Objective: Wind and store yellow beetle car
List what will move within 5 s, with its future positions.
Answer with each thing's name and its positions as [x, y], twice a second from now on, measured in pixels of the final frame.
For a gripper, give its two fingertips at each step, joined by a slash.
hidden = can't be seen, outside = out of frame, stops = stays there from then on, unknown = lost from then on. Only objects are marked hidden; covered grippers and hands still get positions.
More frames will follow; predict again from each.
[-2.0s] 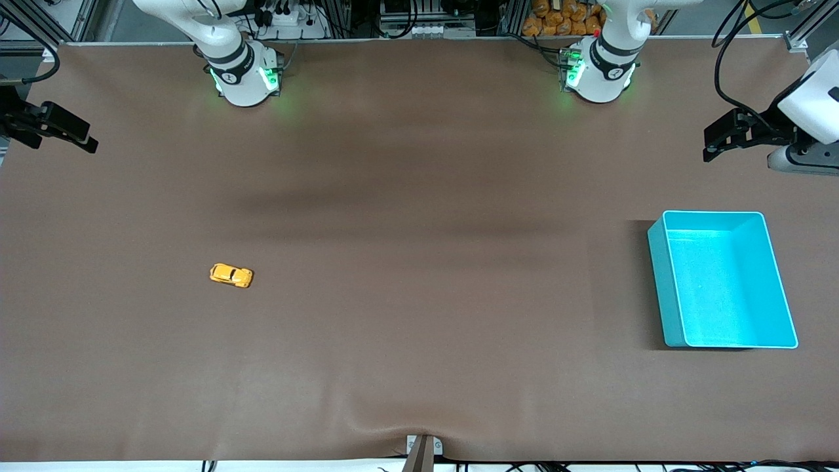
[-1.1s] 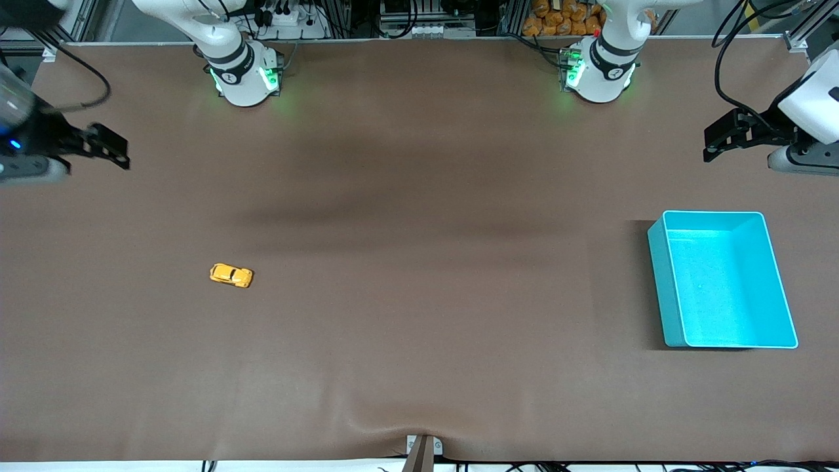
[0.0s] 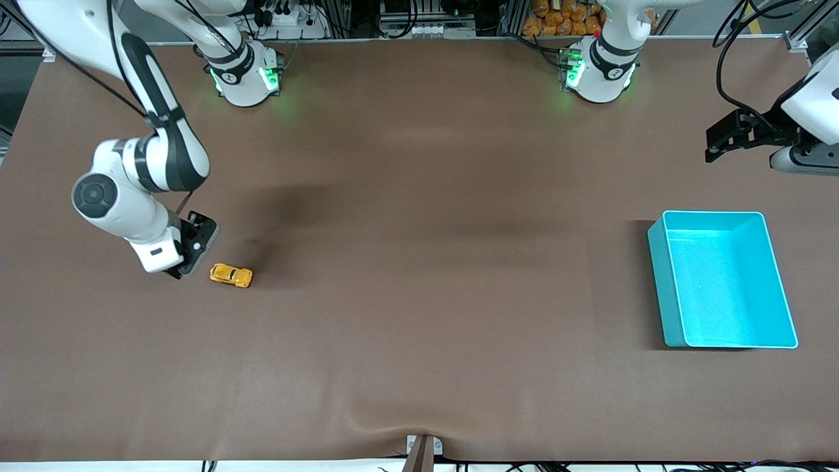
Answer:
yellow beetle toy car: [231, 275] [231, 275] [232, 275] [237, 276] [232, 277] [214, 278] [194, 278] [171, 277] [149, 277] [248, 275] [397, 272]
robot's right gripper: [191, 270]/[210, 237] [211, 284]/[224, 252] [226, 285]/[234, 264] [239, 284]/[243, 269] [235, 286]/[238, 271] [216, 287]/[219, 271] [192, 286]/[195, 271] [169, 285]/[173, 270] [146, 285]/[150, 270] [121, 296]/[128, 268] [85, 300]/[95, 263]

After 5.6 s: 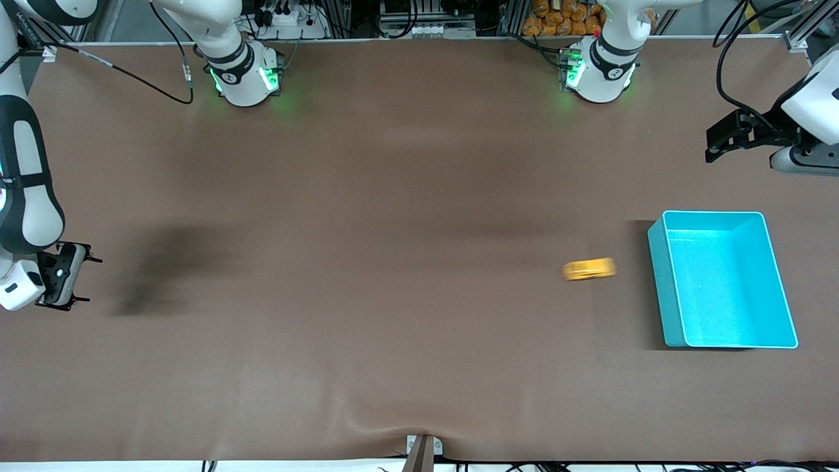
yellow beetle toy car: [589, 269] [619, 256] stops
robot's left gripper: [709, 158]/[768, 163] [709, 158]/[768, 163] [716, 162]/[774, 166] [734, 177]/[790, 176] [708, 183]/[758, 175] [673, 225]/[711, 208] [653, 241]/[681, 217] [636, 257]/[650, 227] [618, 265]/[626, 234] [615, 265]/[622, 234] [615, 266]/[620, 240]
robot's right gripper: [85, 298]/[96, 263] [83, 295]/[99, 258] [43, 264]/[75, 229] [25, 217]/[71, 195] outside/[46, 182] outside/[49, 173] [45, 153]/[98, 153] [45, 152]/[99, 152] [41, 150]/[98, 149] [26, 148]/[84, 148] [27, 147]/[85, 147]

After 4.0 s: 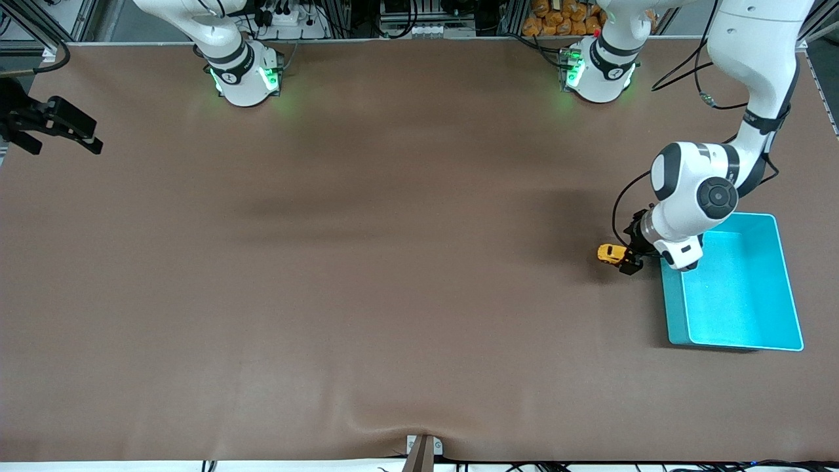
yellow beetle toy car: [619, 256] [619, 256] [619, 256] [621, 258] [643, 264] [697, 264] [721, 263] [728, 266] [731, 273] [727, 281] [722, 281]
robot's left gripper: [618, 265]/[626, 234] [615, 266]/[622, 234] [615, 266]/[620, 241] [616, 266]/[618, 251] [638, 269]/[643, 252] [692, 269]/[703, 255] [714, 263]/[730, 255] [719, 261]/[737, 258] [721, 271]/[740, 271] [718, 279]/[736, 279] [711, 278]/[728, 278]

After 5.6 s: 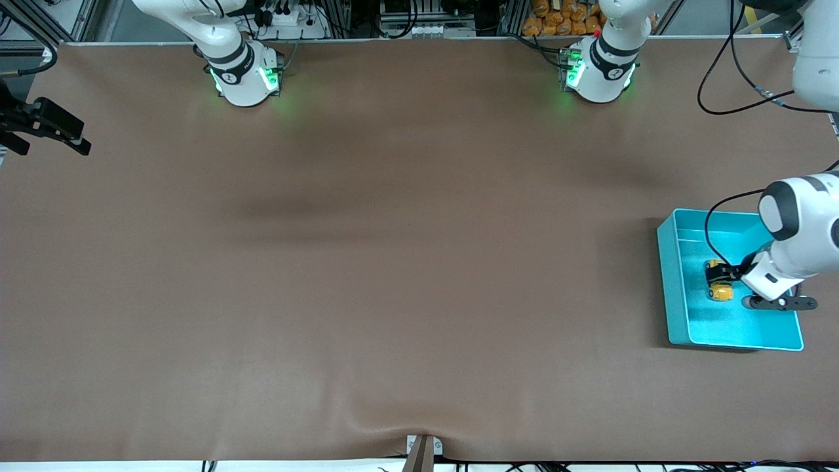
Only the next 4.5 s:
robot's left gripper: [712, 282]/[749, 282] [730, 265]/[776, 264] [703, 221]/[753, 218] [706, 181]/[759, 178] [714, 151]/[769, 151] [712, 142]/[768, 143] [722, 139]/[779, 141] stops

